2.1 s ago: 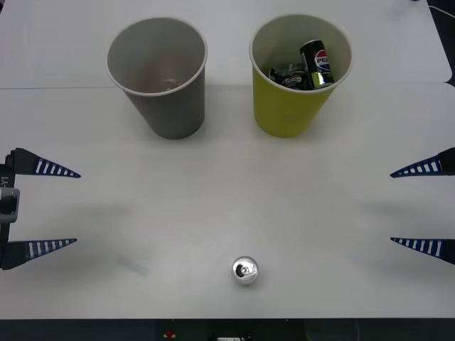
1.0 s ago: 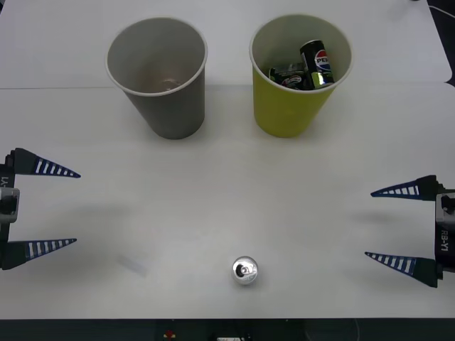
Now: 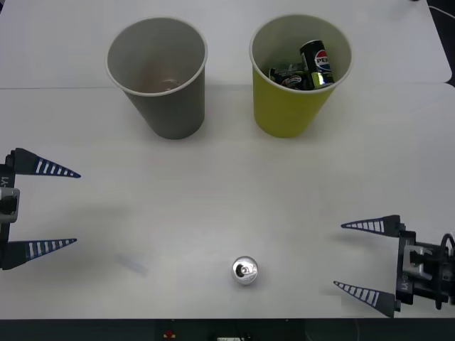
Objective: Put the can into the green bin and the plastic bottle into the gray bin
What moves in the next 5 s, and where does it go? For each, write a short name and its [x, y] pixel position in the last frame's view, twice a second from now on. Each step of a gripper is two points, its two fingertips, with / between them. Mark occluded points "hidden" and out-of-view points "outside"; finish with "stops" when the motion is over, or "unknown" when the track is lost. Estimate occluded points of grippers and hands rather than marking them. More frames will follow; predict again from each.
black and lime Pepsi can with silver top: [245, 271] [245, 271] [245, 271] [245, 271] [244, 270] [242, 269] [239, 268] [244, 261] [268, 244] [300, 233] [321, 205]
robot's right gripper: [338, 280]/[344, 228] [311, 297]/[315, 245] [291, 303]/[296, 251] [259, 297]/[267, 247] [239, 299]/[248, 248] [222, 293]/[231, 247] [224, 271]/[226, 264] [229, 262]/[230, 259] [252, 246]/[253, 242] [285, 229]/[286, 225] [315, 223]/[316, 220]

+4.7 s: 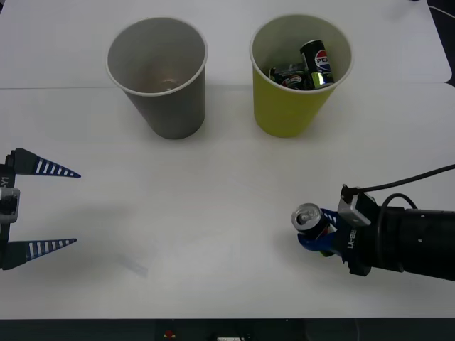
black and lime Pepsi can with silver top: [316, 229] [326, 184] [337, 139] [347, 94] [342, 43] [340, 10] [329, 7] [310, 26] [288, 51] [274, 68] [274, 69]
black Pepsi can: [317, 65] [317, 65] [317, 65] [317, 65] [317, 65] [317, 65] [317, 65] [318, 70] [320, 76] [321, 81] [319, 82]
robot's right gripper: [299, 227]/[300, 224] [323, 208]/[325, 205] [331, 158]/[333, 154] [325, 85]/[328, 81] [325, 29]/[328, 26] outside outside [303, 4]/[306, 2] [287, 16]/outside [280, 16]/outside [282, 22]/outside

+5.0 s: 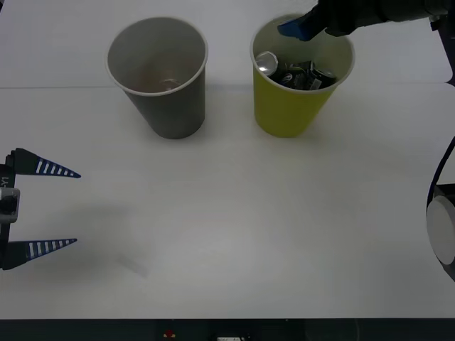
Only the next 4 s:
robot's right gripper: [282, 22]/outside [289, 45]/[329, 8] [298, 82]/[334, 40] [316, 129]/[342, 80] [333, 163]/[354, 110] [351, 195]/[364, 142] [364, 216]/[371, 162] [366, 225]/[372, 171] [377, 227]/[380, 171]

